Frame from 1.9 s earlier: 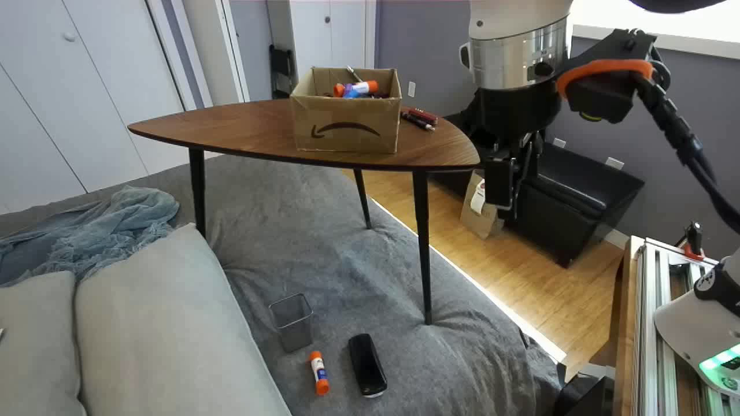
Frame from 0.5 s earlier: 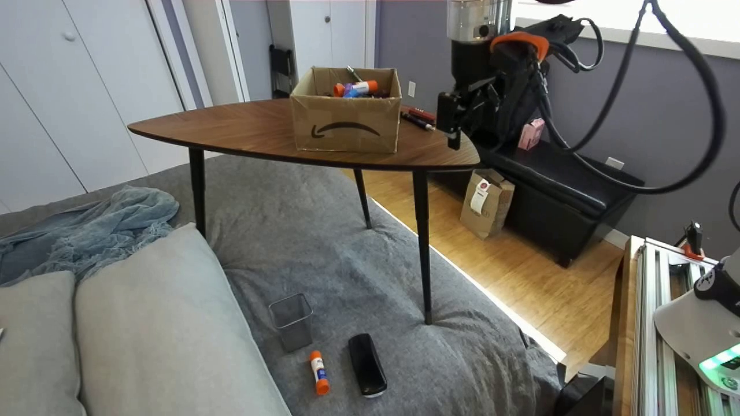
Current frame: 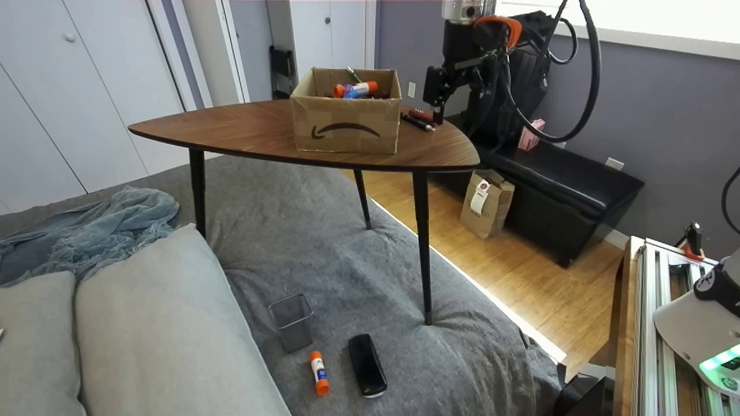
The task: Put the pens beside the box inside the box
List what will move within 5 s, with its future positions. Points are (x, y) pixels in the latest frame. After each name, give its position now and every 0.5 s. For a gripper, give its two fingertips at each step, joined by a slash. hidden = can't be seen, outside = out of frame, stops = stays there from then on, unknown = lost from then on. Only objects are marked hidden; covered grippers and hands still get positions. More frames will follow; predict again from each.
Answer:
black pen: (417, 121) (417, 121) (417, 121) (417, 121) (417, 121) (417, 109) (417, 81) (406, 42) (378, 44) (367, 77) (367, 91)
gripper: (470, 110)/(438, 122) (469, 111)/(438, 122) (459, 119)/(428, 123) (444, 128)/(421, 130) (435, 127)/(421, 128) (429, 127)/(423, 128) (430, 104)/(424, 105) (418, 50)/(411, 49) (389, 53)/(382, 51) (382, 74)/(370, 73) (402, 47)/(374, 43)

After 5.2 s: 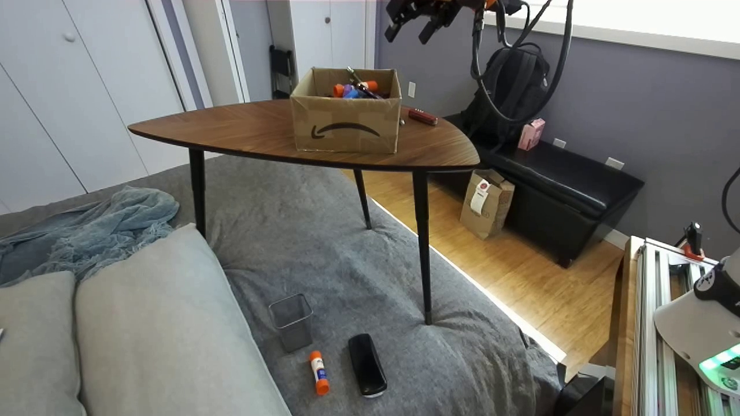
thick dark red pen: (423, 117) (423, 117) (423, 117) (423, 117) (422, 117) (423, 116) (418, 99) (407, 47) (377, 27) (355, 51) (341, 69)
gripper: (419, 40)/(388, 38) (449, 56)/(420, 59) (460, 86)/(433, 91) (453, 111)/(431, 116) (441, 117)/(425, 121) (433, 119)/(425, 120) (427, 104)/(420, 105) (416, 50)/(409, 51) (386, 38)/(378, 39) (352, 72)/(344, 73) (356, 82)/(350, 85)

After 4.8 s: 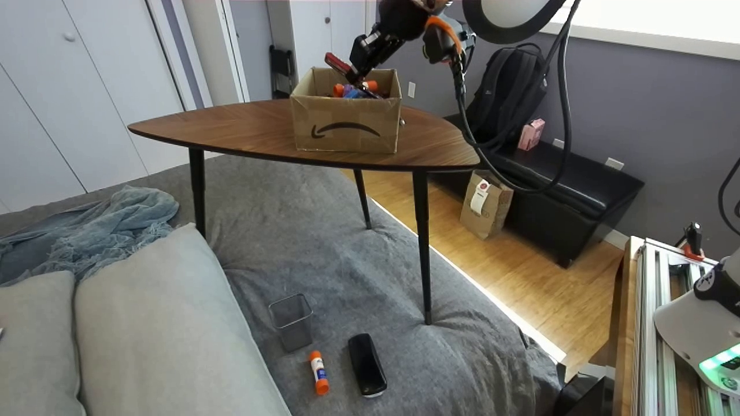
thick dark red pen: (341, 66) (341, 75) (346, 90) (346, 90) (346, 90) (346, 90) (345, 90) (342, 90) stops
gripper: (355, 77)/(348, 79) (357, 84)/(352, 88) (368, 66)/(352, 73) (420, 49)/(392, 58) (443, 63)/(411, 71) (449, 85)/(417, 91) (439, 105)/(409, 108) (427, 115)/(398, 116) (419, 117)/(392, 115) (413, 118)/(397, 118) (408, 115)/(404, 116)

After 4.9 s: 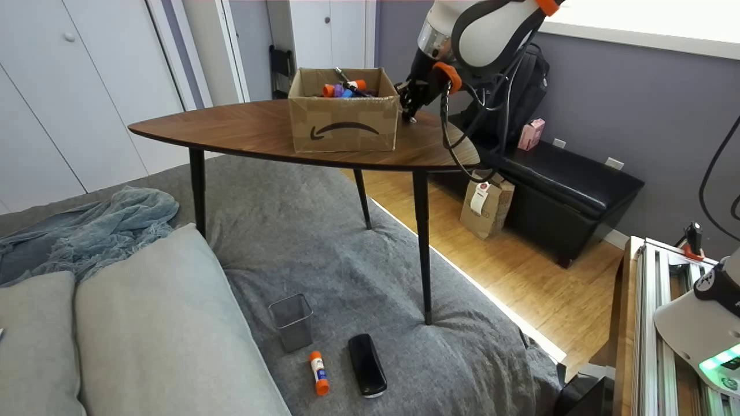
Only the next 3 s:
thin blue and silver pen: (398, 111) (384, 63) (367, 21) (348, 56) (345, 82) stops
gripper: (408, 116)/(403, 117) (408, 70)/(404, 71) (374, 28)/(371, 29) (357, 61)/(353, 62) (373, 69)/(354, 70) (439, 26)/(410, 20) (526, 21)/(500, 19)

